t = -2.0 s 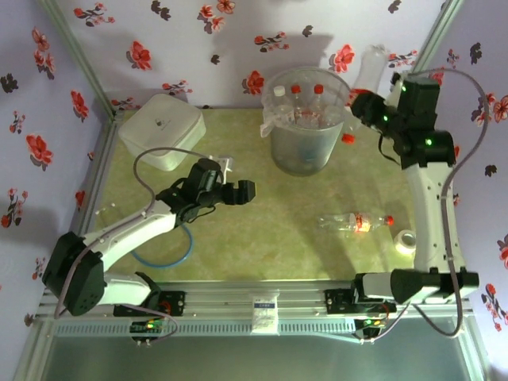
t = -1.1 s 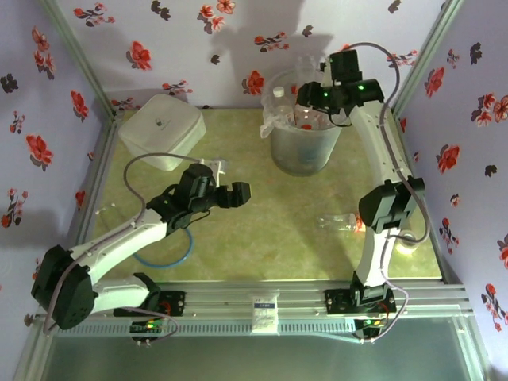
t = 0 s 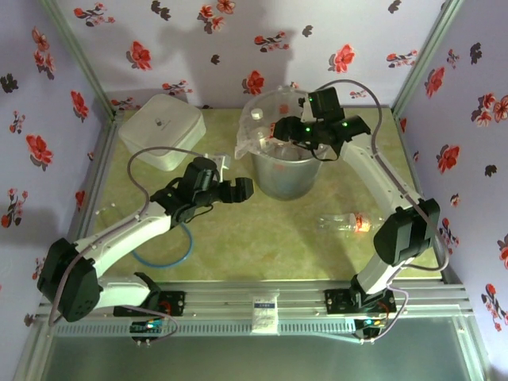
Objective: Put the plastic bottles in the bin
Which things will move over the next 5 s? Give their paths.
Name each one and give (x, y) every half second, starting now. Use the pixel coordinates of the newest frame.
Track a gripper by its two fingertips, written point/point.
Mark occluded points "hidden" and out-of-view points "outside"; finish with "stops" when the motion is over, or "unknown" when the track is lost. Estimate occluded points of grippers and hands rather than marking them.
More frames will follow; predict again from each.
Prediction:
clear bottle with orange label: (354, 222) (354, 222) (354, 222) (354, 222) (354, 222) (354, 222) (353, 221) (352, 221) (352, 219) (351, 216) (345, 203)
robot's right gripper: (275, 134)/(290, 139) (289, 123)/(312, 128) (284, 120)/(297, 122) (311, 114)/(336, 121) (345, 172)/(373, 188) (353, 212)/(370, 236) (341, 215)/(350, 238) (348, 209)/(354, 221) (343, 196)/(360, 218) (337, 207)/(348, 224) (344, 204)/(351, 212)

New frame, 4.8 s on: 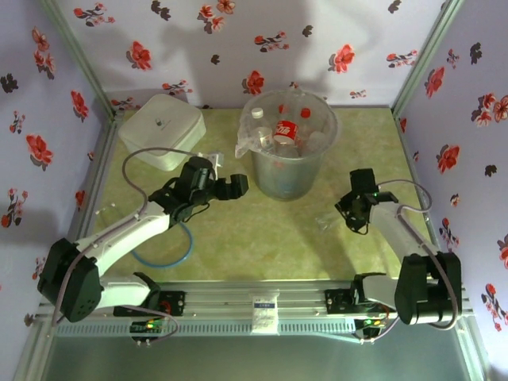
clear bottle with red label: (287, 127) (286, 126) (286, 126) (280, 126) (259, 128) (248, 135) (250, 148) stops
clear bottle with orange label: (350, 215) (334, 179) (317, 143) (301, 120) (281, 123) (268, 129) (266, 131) (263, 128) stops
bin with plastic liner: (288, 144) (288, 144) (287, 144) (282, 144) (265, 146) (257, 150) (256, 157) stops
clear bottle with white cap: (264, 137) (264, 137) (263, 136) (258, 137) (242, 140) (234, 151) (233, 167) stops
clear bottle with red cap: (284, 135) (284, 135) (284, 135) (280, 135) (263, 137) (252, 142) (244, 149) stops
clear bottle with red cap: (302, 137) hidden hidden hidden hidden hidden (263, 148) stops
robot's left gripper: (221, 181)/(245, 180) (208, 180)/(233, 178) (202, 152)/(228, 153) (214, 129)/(239, 130) (219, 123)/(244, 123) (203, 119)/(229, 117) (200, 122)/(226, 120) (203, 131)/(228, 128) (204, 125)/(231, 123) (143, 143)/(178, 141) (122, 194)/(152, 187)
robot's right gripper: (342, 209)/(347, 217) (356, 155)/(363, 163) (312, 108)/(321, 113) (299, 125)/(309, 129) (283, 130)/(291, 134) (259, 135)/(283, 142) (277, 128)/(297, 130) (263, 125)/(276, 126) (265, 114)/(290, 115) (337, 135)/(369, 143) (348, 186)/(377, 192)

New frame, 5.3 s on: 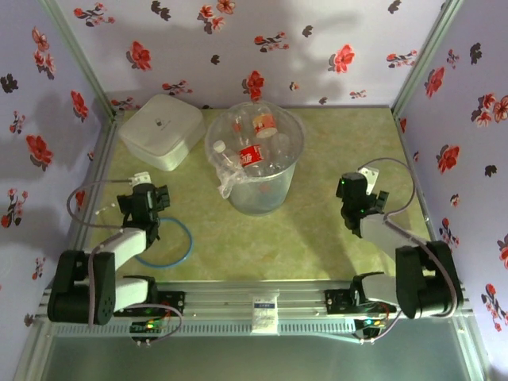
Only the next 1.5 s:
robot's left gripper: (128, 194)/(157, 188) (136, 177)/(165, 175) stops

